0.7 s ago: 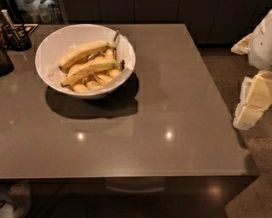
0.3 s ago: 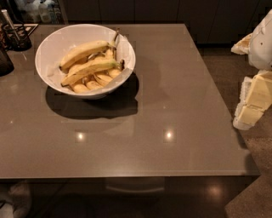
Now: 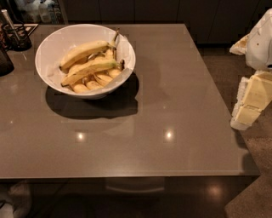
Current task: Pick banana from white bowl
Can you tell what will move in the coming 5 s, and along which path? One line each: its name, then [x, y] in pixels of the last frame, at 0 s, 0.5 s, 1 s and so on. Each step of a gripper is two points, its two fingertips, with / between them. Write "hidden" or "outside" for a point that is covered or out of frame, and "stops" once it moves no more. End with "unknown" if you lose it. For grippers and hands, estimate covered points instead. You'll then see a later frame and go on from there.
robot gripper: [238, 127]/[231, 51] [216, 121]/[211, 54] [202, 117]/[197, 53] [189, 111]/[182, 49] [168, 99]/[158, 38] [159, 96]/[148, 36] [149, 93]/[138, 34] [131, 87]/[125, 32] [112, 80]/[112, 30] [98, 76]/[102, 30] [95, 75]/[101, 33]

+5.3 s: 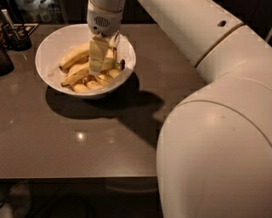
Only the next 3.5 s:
yellow banana with dark stem: [90, 69] [90, 69] [90, 69] [90, 70] [90, 70] [89, 70] [86, 65] [84, 60]
robot gripper: [94, 75]/[100, 35] [93, 76]/[99, 40] [94, 78]/[98, 44] [95, 80]/[98, 52] [97, 74]/[97, 61] [96, 73]/[96, 62] [93, 67]/[94, 55] [92, 64]/[93, 50]

